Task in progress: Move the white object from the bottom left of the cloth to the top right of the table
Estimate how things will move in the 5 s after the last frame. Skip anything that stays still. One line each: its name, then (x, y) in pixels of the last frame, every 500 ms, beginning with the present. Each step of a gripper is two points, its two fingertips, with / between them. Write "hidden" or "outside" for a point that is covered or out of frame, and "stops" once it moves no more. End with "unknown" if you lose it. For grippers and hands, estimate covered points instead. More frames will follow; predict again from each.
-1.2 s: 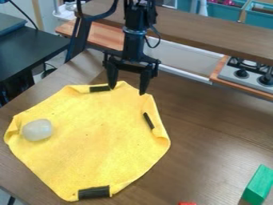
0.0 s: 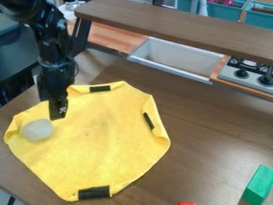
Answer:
white egg-shaped object: (38, 130) (38, 130) (38, 130) (39, 131) (41, 132) (81, 110) (124, 100) (166, 108) (182, 112) (190, 113) (183, 116)
yellow cloth with black tape: (88, 138) (88, 138) (88, 138) (89, 138) (90, 138) (99, 136) (105, 135) stops
black robot gripper: (46, 101)/(57, 119) (36, 112)/(43, 131) (26, 123)/(29, 142) (36, 126)/(38, 144) (40, 128)/(44, 146) (76, 107)/(85, 124) (116, 97)/(128, 115) (158, 105)/(170, 123) (174, 109)/(186, 126) (181, 111)/(196, 126) (173, 114)/(188, 128)

